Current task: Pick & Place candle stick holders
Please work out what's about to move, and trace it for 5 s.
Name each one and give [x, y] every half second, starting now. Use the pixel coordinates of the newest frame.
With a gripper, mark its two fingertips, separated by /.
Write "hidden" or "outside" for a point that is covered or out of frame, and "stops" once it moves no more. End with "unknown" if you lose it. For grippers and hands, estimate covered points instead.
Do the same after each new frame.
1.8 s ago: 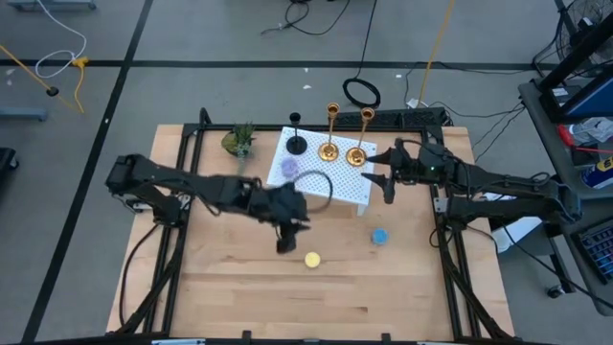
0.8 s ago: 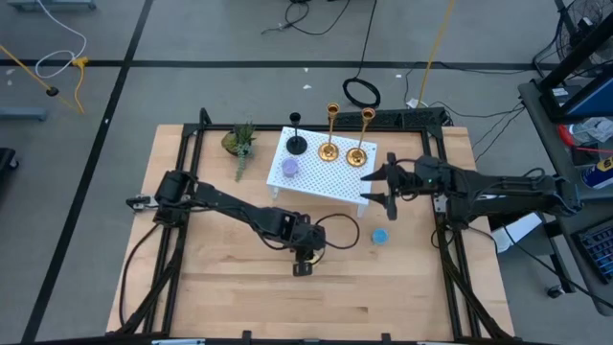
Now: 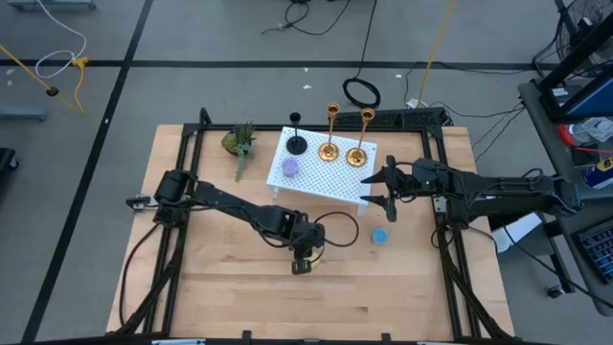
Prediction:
yellow votive candle: [312, 258] [313, 255] [326, 213] [326, 197] [324, 189] [321, 180] stops
robot's left gripper: [310, 247]/[310, 252] [313, 247]/[313, 247] [322, 209]/[322, 209] [314, 166]/[314, 166] [316, 168]/[317, 169] [316, 167]/[318, 169] [314, 166]/[316, 168] [299, 172]/[301, 175] [299, 178]/[300, 181] stops
robot's right gripper: [361, 195]/[362, 181] [361, 195]/[362, 181] [361, 194]/[361, 180] [360, 193]/[361, 179] [360, 193]/[361, 179] [361, 199]/[361, 184] [375, 241]/[369, 230] [387, 227]/[388, 216] [379, 232]/[379, 222] [376, 231]/[376, 222] [377, 225]/[377, 222]

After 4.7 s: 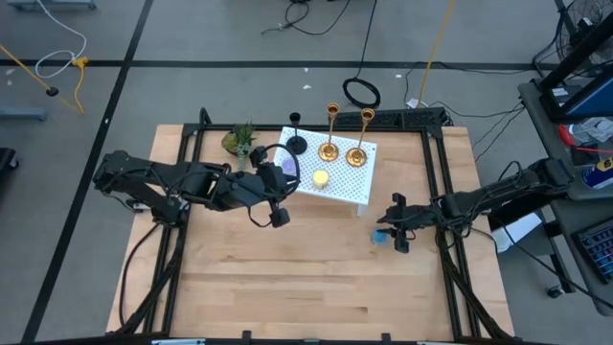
blue votive candle: [378, 237] [378, 232] [377, 235] [363, 224] [353, 191] [352, 181] stops
robot's left gripper: [299, 177]/[300, 180] [299, 177]/[300, 180] [299, 178]/[300, 181] [299, 182]/[300, 185] [299, 182]/[300, 185] [297, 182]/[298, 185] [285, 177]/[287, 180] [250, 173]/[251, 176] [253, 213]/[253, 216] [247, 215]/[246, 218] [247, 218]/[246, 221]
robot's right gripper: [377, 230]/[377, 223] [377, 223]/[377, 222] [376, 224]/[376, 223] [364, 222]/[364, 222] [349, 177]/[349, 177] [351, 170]/[352, 168] [361, 170]/[362, 162] [382, 192]/[382, 185] [383, 208]/[382, 203] [386, 214]/[385, 210] [392, 214]/[390, 210]

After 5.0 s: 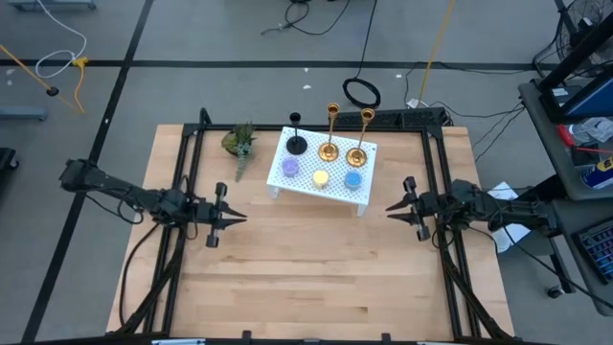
robot's left gripper: [247, 218]/[246, 221] [239, 214]/[238, 217] [237, 213]/[237, 216] [237, 213]/[237, 216] [237, 212]/[236, 215] [235, 217]/[235, 219] stops

